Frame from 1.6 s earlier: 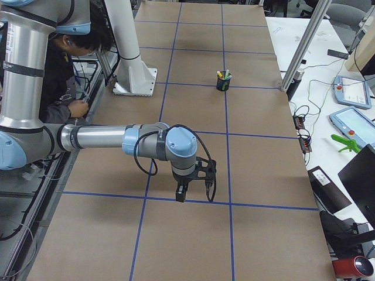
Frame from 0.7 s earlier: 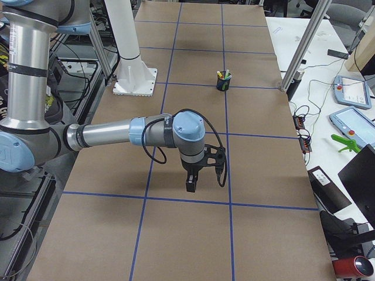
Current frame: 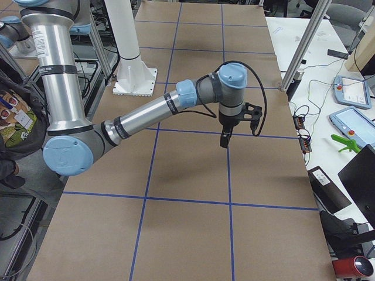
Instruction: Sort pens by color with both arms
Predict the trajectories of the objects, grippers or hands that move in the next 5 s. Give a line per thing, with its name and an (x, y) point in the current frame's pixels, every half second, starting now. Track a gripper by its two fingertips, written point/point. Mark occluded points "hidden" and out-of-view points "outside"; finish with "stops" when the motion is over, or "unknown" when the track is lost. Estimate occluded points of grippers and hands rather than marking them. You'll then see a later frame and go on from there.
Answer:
robot's left gripper: outside outside/(229, 1) (229, 3)/(231, 8) (229, 8)/(232, 13) (227, 15)/(230, 20) (225, 20)/(228, 25) (224, 21)/(227, 25) stops
robot's right gripper: (230, 130)/(225, 148) (246, 98)/(241, 112) (248, 77)/(243, 89) (244, 69)/(238, 78) (241, 62)/(237, 70) (237, 65)/(234, 73) (231, 72)/(228, 78) (227, 73)/(225, 79) stops

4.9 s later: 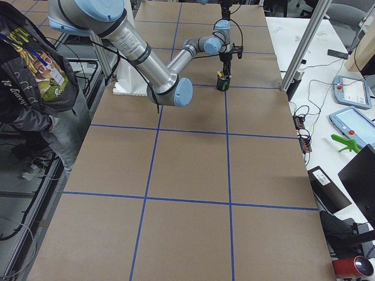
blue marker: (225, 81) (225, 81) (225, 81) (225, 81) (224, 80) (231, 78) (239, 76) (236, 85) (241, 86) (245, 86) (249, 85)
robot's left gripper: (223, 23)/(226, 27) (223, 23)/(225, 28) (223, 23)/(225, 28) (223, 23)/(225, 27) (223, 23)/(225, 27) (223, 24)/(226, 29) (224, 34)/(230, 39) (224, 43)/(233, 47) (217, 55)/(229, 59) (212, 68)/(224, 72) (215, 72)/(227, 75)
robot's right gripper: (229, 75)/(228, 79) (230, 75)/(229, 79) (229, 76)/(228, 80) (229, 77)/(228, 78) (229, 74)/(229, 76) (238, 67)/(238, 68) (247, 69)/(247, 70) (244, 82)/(244, 83) (251, 81)/(251, 82) (256, 79)/(256, 81) (258, 80)/(258, 82)

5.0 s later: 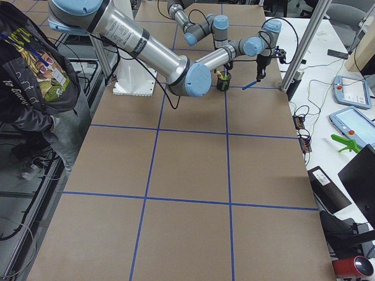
blue marker: (250, 85) (249, 90) (248, 94) (248, 98) (248, 98) hidden hidden hidden hidden (248, 98) (248, 98)
white marker with red cap: (222, 80) (222, 80) (222, 80) (222, 80) (222, 78) (222, 74) (221, 69) (234, 64) (247, 62) (257, 68) (256, 78)
robot's left gripper: (215, 73)/(227, 75) (215, 76)/(224, 77) (215, 77)/(220, 78) (217, 76)/(219, 77) (218, 75)/(220, 75) (218, 71)/(221, 72) (216, 65)/(218, 65) (223, 58)/(225, 58) (240, 60)/(241, 61) (251, 68)/(253, 69) (249, 74)/(250, 75)
robot's right gripper: (258, 80)/(258, 82) (255, 79)/(255, 81) (254, 79)/(254, 81) (258, 75)/(259, 83) (266, 79)/(266, 91) (268, 104)/(266, 119) (253, 150)/(249, 169) (248, 162)/(243, 183) (242, 163)/(236, 183) (234, 155)/(230, 175) (234, 152)/(231, 172)

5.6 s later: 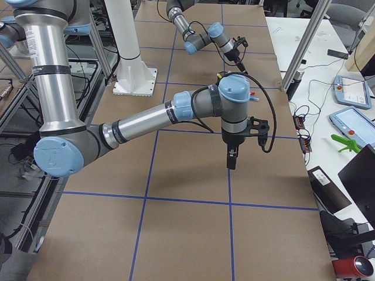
robot's left gripper: (244, 69)/(247, 74) (242, 56)/(244, 62) (230, 35)/(232, 41) (221, 21)/(222, 27) (219, 14)/(219, 20) (218, 9)/(217, 14) (218, 5)/(217, 10) stops
robot's right gripper: (235, 149)/(232, 168) (234, 147)/(232, 167) (235, 142)/(230, 160) (234, 134)/(229, 151) (235, 123)/(230, 139) (238, 90)/(235, 103) (231, 64)/(234, 75) (231, 61)/(236, 71) (231, 62)/(236, 69) (226, 65)/(230, 71) (222, 69)/(227, 74)

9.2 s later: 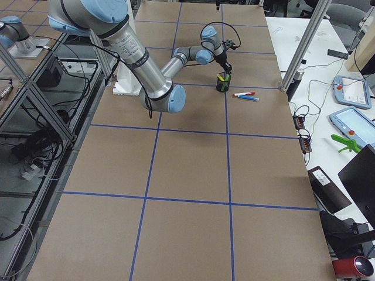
green highlighter: (225, 81) (225, 82) (226, 82) (226, 82) (226, 82) (227, 77) (228, 72) (239, 63) (251, 57) (255, 60) (250, 68)
robot's right gripper: (228, 72)/(230, 74) (228, 72)/(231, 74) (230, 72)/(232, 74) (231, 73)/(234, 75) (232, 74)/(234, 75) (232, 72)/(233, 73) (233, 64)/(234, 65) (244, 55)/(246, 56) (261, 44)/(263, 46) (261, 52)/(262, 53) (257, 62)/(258, 64)

